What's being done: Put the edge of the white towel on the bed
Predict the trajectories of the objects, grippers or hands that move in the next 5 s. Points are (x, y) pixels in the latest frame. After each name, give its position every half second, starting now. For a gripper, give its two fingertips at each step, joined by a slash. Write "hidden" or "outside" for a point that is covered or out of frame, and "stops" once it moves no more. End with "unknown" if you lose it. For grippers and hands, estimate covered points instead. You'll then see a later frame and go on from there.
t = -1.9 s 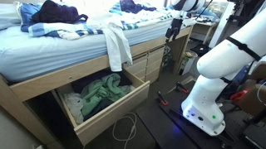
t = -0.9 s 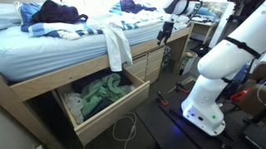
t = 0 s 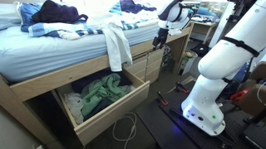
gripper: (160, 49)/(154, 50) (149, 54)/(144, 56) (149, 55)/(144, 57) (145, 58)/(140, 61) (135, 58)/(130, 62) (134, 55)/(129, 60) (136, 53)/(130, 58) (131, 58)/(127, 62) (130, 58)/(129, 58) (129, 52)/(129, 52) (127, 40)/(126, 41)

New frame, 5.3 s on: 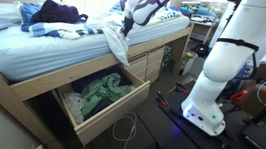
white towel: (113, 34) (113, 30) (113, 28) (113, 26) (113, 26) (113, 23) (110, 17) (107, 16) (106, 18) stops
gripper: (126, 35)/(125, 35) (123, 27)/(123, 27) (121, 17)/(121, 17) (120, 16)/(119, 16) (120, 16)/(119, 16) (118, 12)/(118, 12) outside outside (104, 7)/(103, 7) (104, 11)/(103, 12) (106, 11)/(103, 12)

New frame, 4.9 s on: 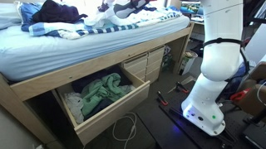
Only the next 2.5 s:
gripper: (105, 11)/(103, 12) (109, 5)/(101, 7) outside outside outside/(103, 0) outside/(113, 7)

